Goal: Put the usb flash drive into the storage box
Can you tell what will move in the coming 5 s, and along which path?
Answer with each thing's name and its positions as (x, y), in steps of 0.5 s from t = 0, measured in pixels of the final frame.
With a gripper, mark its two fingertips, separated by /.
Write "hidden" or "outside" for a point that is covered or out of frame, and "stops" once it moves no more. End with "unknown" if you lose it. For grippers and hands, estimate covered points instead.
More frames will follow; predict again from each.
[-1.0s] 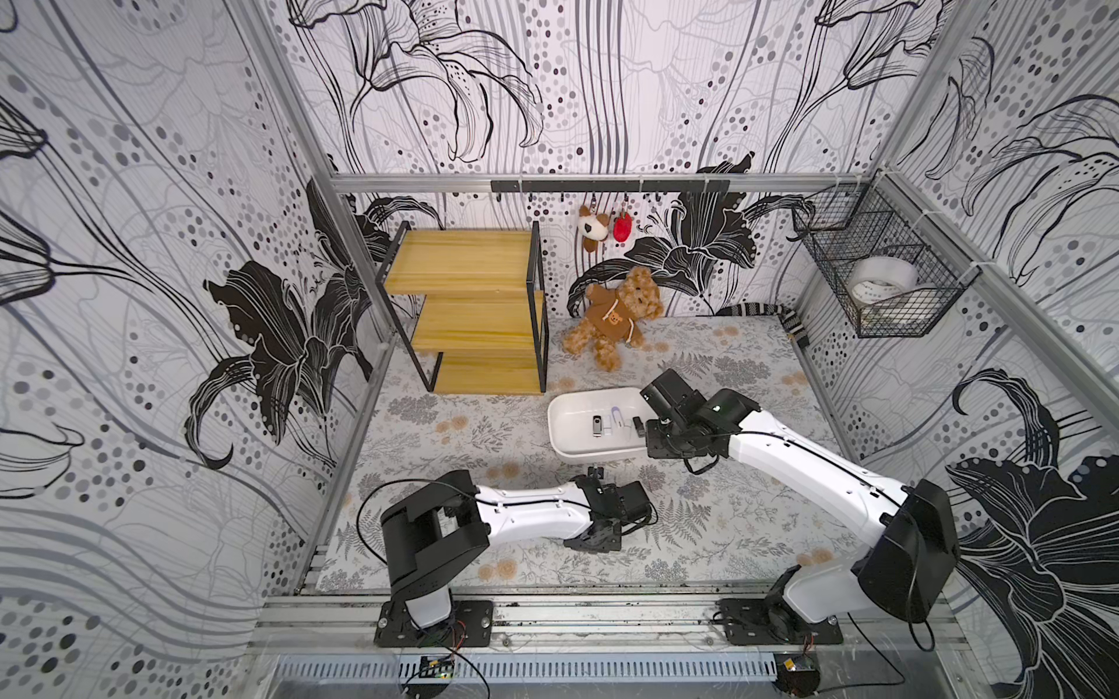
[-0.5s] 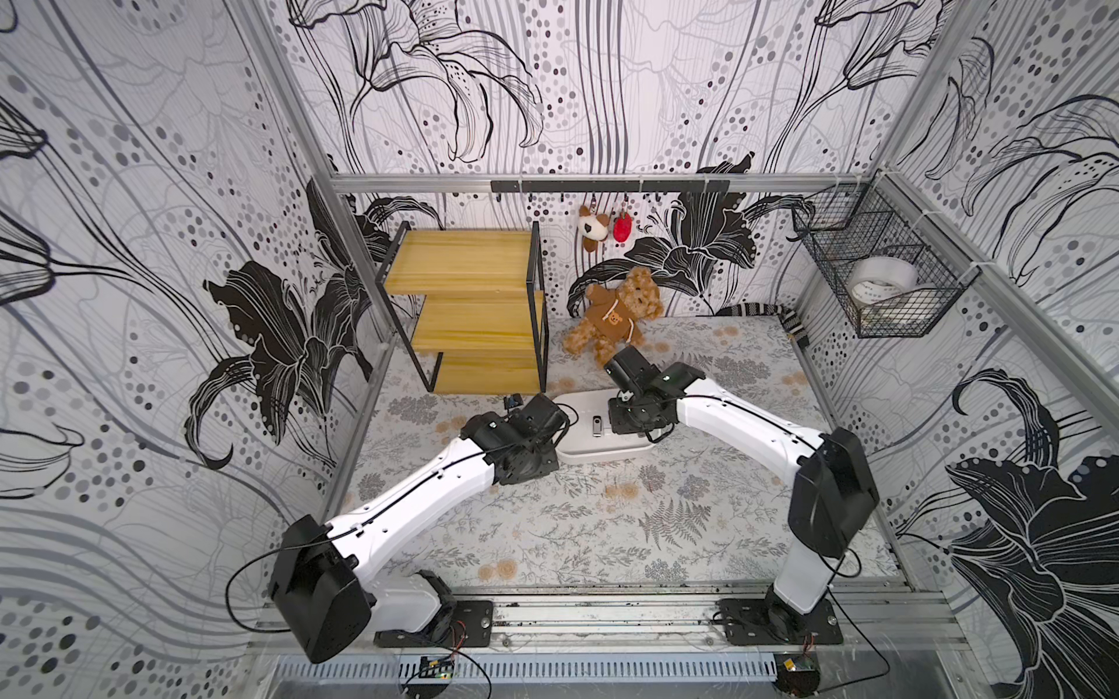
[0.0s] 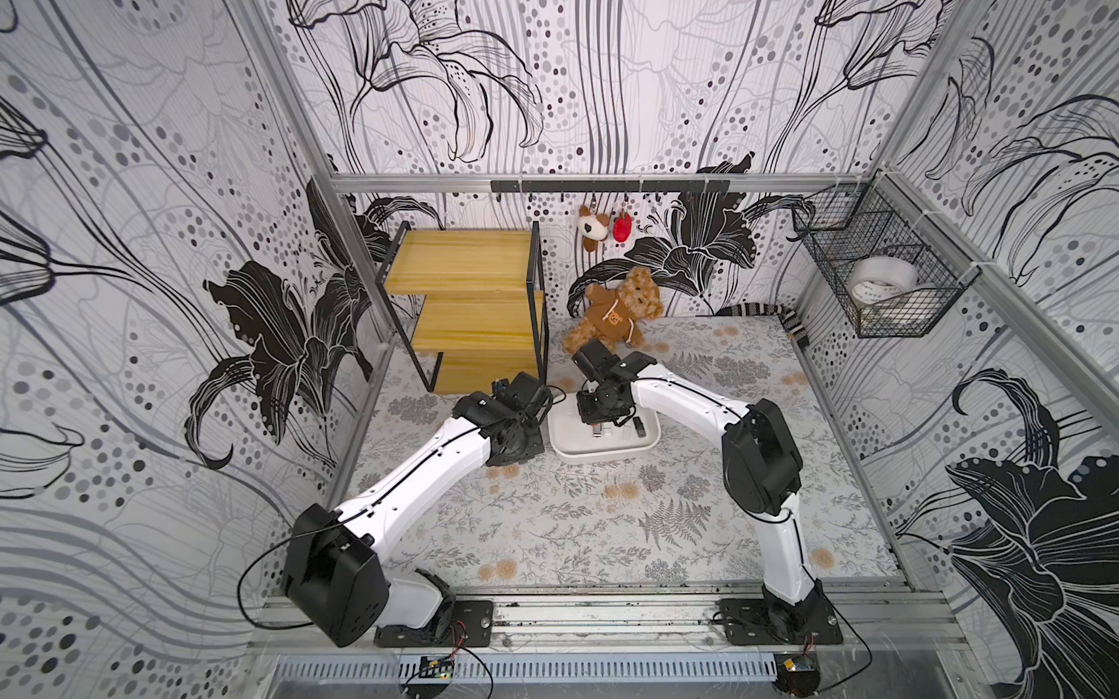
left gripper: (507, 456)/(519, 454) (507, 454)/(519, 453) (507, 454)/(519, 453) (522, 443)/(534, 442) (561, 424)/(573, 424) (565, 440)/(577, 438) (568, 442)/(580, 441) (567, 437)/(583, 436) (554, 404)/(579, 400) (453, 401)/(497, 397) (420, 427)/(470, 414)
right gripper: (589, 421)/(600, 418) (584, 428)/(596, 426) (579, 432)/(591, 428) (590, 424)/(604, 419) (654, 411)/(660, 398) (663, 412)/(668, 396) (664, 418)/(669, 401) (664, 419)/(670, 402) (674, 415)/(686, 400) (706, 430)/(756, 424) (731, 427)/(791, 437)

